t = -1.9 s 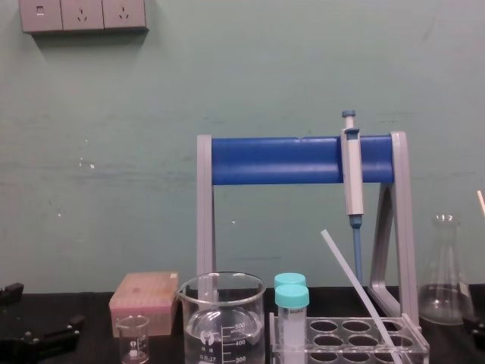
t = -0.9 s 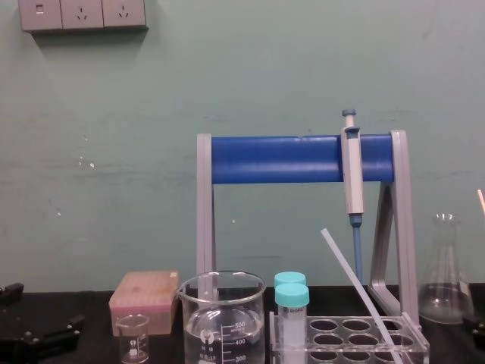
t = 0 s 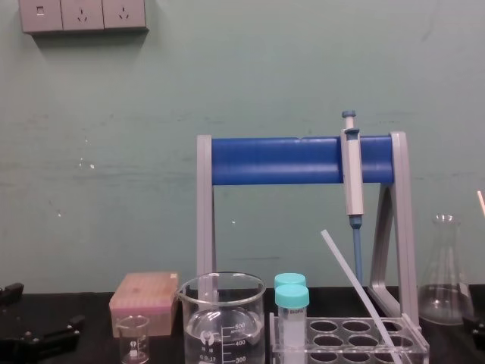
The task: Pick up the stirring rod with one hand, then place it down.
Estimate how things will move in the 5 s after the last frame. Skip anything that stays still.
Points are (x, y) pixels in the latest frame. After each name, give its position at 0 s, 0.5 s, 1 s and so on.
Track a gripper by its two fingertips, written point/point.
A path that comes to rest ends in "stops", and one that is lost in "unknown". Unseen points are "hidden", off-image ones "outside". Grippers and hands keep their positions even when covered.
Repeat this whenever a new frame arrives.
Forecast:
white stirring rod: (368, 308) (368, 308) (368, 308) (368, 308) (368, 308) (368, 308) (368, 308) (368, 307) (370, 307) (371, 305) (365, 233)
right gripper: (467, 323)/(483, 290) (436, 283)/(469, 249) (401, 259)/(441, 227) (362, 261)/(393, 232) (335, 275)/(362, 248) (325, 277)/(351, 251) (324, 277)/(349, 250) (326, 274)/(346, 253) (333, 269)/(342, 258) (338, 264)/(342, 258) (337, 185)/(342, 181)

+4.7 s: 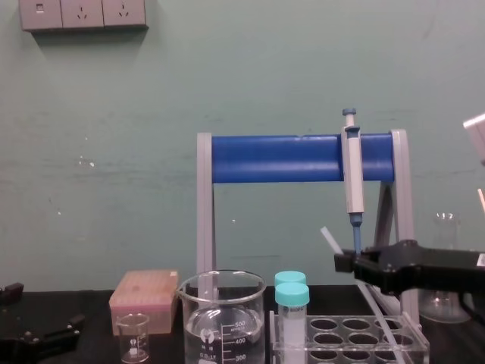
white stirring rod: (371, 303) (361, 187) (387, 179) (406, 181) (414, 196) stops
right gripper: (338, 262)/(343, 257) (336, 134)/(341, 130) (369, 125)/(376, 119) (391, 125)/(400, 119) (399, 140)/(408, 134) stops

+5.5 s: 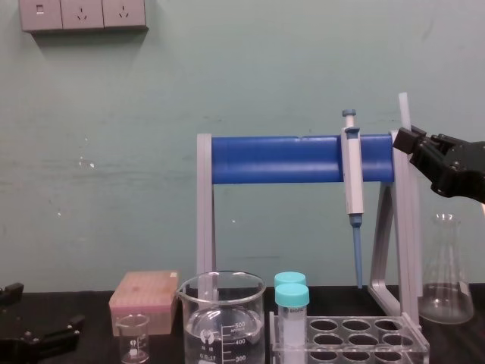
white stirring rod: (413, 195) (405, 209) (397, 224) (389, 240) (383, 258) (379, 273) (377, 288) (374, 298) (368, 306) stops
right gripper: (397, 139)/(407, 133) (388, 155)/(397, 149) (378, 170)/(388, 165) (370, 187)/(379, 182) (364, 205)/(373, 200) (359, 221)/(367, 216) (355, 236)/(363, 232) (351, 246)/(361, 240) (343, 248)/(362, 235) (343, 236)/(373, 218) (367, 156)/(406, 143)

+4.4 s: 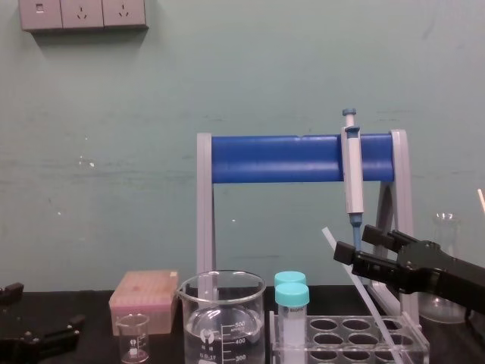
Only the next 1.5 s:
right gripper: (338, 252)/(366, 234) (362, 172)/(399, 158) (441, 188)/(469, 172) (442, 268)/(483, 241)

